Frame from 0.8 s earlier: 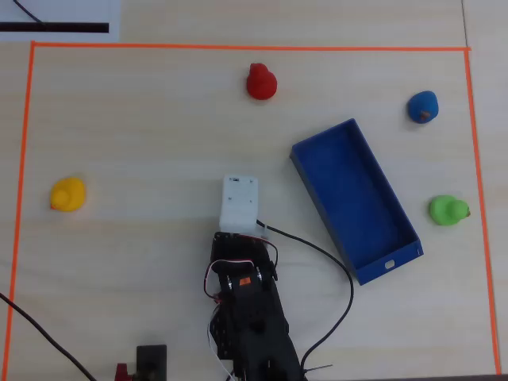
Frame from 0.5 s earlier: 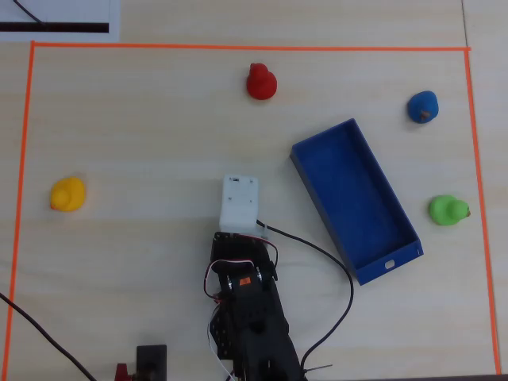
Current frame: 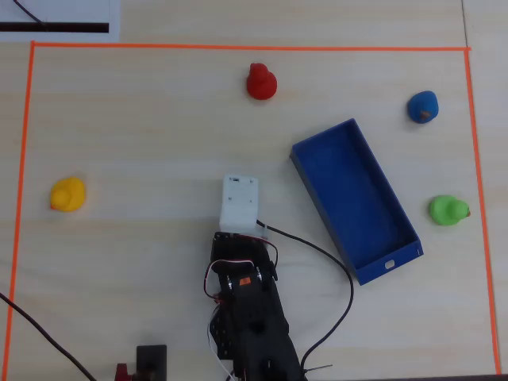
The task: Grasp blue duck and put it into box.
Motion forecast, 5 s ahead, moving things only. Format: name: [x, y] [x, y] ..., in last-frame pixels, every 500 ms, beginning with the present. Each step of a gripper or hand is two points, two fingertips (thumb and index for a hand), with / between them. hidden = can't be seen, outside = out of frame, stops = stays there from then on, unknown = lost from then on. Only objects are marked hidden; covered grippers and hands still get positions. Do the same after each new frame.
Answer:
black robot gripper: [233, 213]/[240, 213] [233, 213]/[240, 213] [235, 212]/[241, 212] [289, 171]/[307, 184] [433, 87]/[461, 128] [441, 90]/[466, 128] [437, 81]/[464, 116] [433, 71]/[462, 103] [421, 75]/[450, 105] [409, 83]/[440, 110] [421, 97]/[438, 111]
human hand: outside outside outside outside outside outside outside outside outside [9, 163]/[6, 141] [13, 150]/[2, 142]

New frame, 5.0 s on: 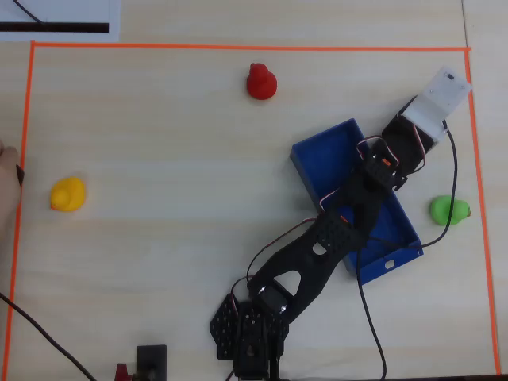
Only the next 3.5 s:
blue rubber duck: hidden [432, 108] hidden hidden hidden hidden hidden [344, 207]
black robot gripper: [421, 97]/[438, 111] [429, 102]/[448, 117] [371, 137]/[391, 152] [355, 150]/[381, 171] [337, 163]/[366, 189] [307, 181]/[327, 198] [277, 199]/[288, 207] [259, 210]/[265, 212]

